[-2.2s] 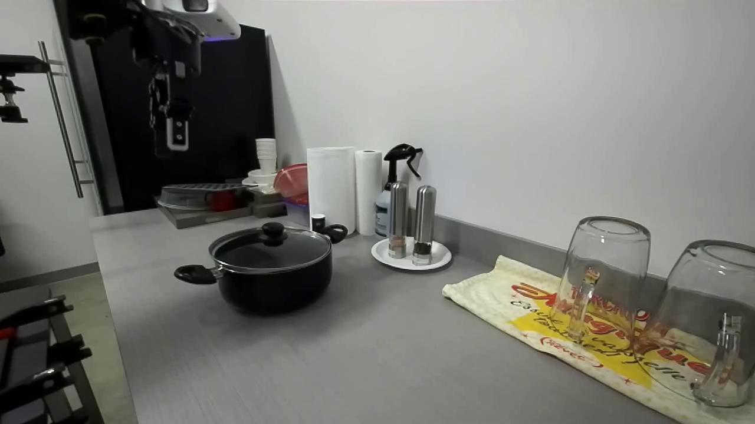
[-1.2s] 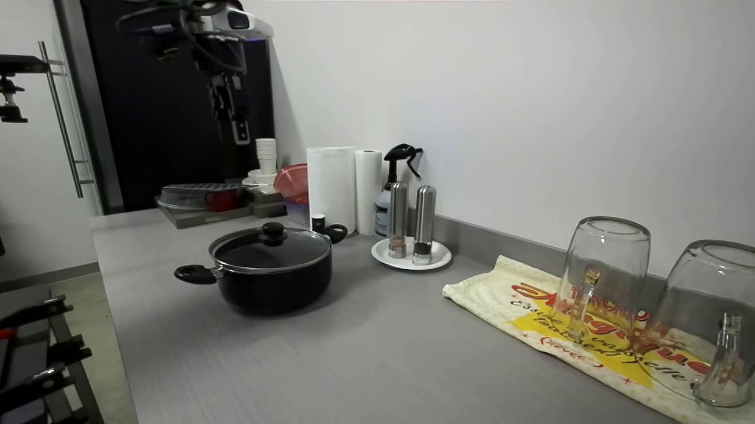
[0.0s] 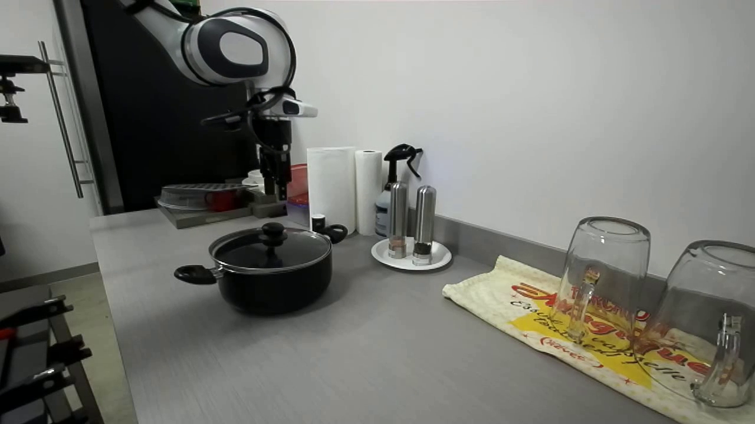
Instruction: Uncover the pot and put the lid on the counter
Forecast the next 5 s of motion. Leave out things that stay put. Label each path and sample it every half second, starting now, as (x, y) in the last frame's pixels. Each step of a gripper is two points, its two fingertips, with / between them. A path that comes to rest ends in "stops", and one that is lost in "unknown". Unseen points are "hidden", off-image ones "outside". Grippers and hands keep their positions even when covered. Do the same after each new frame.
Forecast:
glass pot lid with black knob: (270, 247) (270, 247) (270, 247) (270, 247) (270, 247) (270, 247) (270, 247) (270, 247) (271, 247) (271, 238) (267, 213)
gripper: (283, 203)/(271, 196) (282, 213)/(271, 205) (283, 212)/(272, 204) (277, 221)/(266, 212) (272, 227)/(261, 219) (278, 215)/(267, 208) (279, 220)/(267, 212) (277, 232)/(265, 224) (274, 237)/(268, 231) (275, 236)/(269, 231) (286, 209)/(279, 205)

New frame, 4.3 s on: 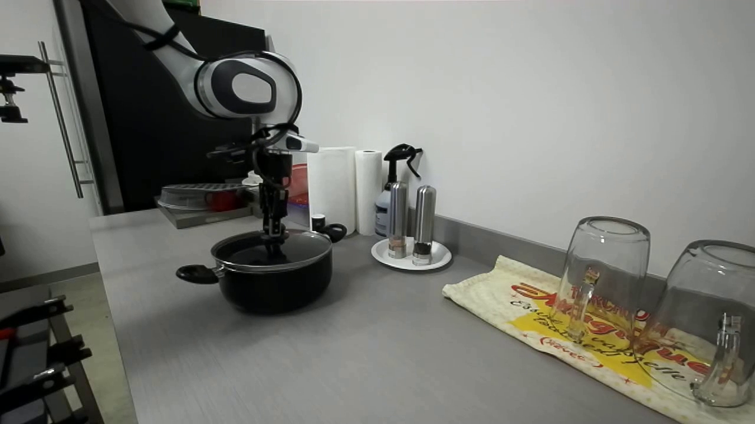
glass pot lid with black knob: (272, 246) (268, 221) (264, 196) (257, 173) (218, 179) (197, 195) (203, 207) (215, 218) (223, 227) (224, 231) (222, 236)
gripper: (275, 236)/(269, 232) (279, 226)/(273, 222) (291, 177)/(282, 176) (260, 161)/(250, 160) (222, 165)/(211, 164) (202, 184)/(189, 183) (207, 196)/(195, 196) (220, 207)/(209, 207) (228, 218)/(217, 218) (229, 220)/(219, 219) (227, 225)/(218, 224)

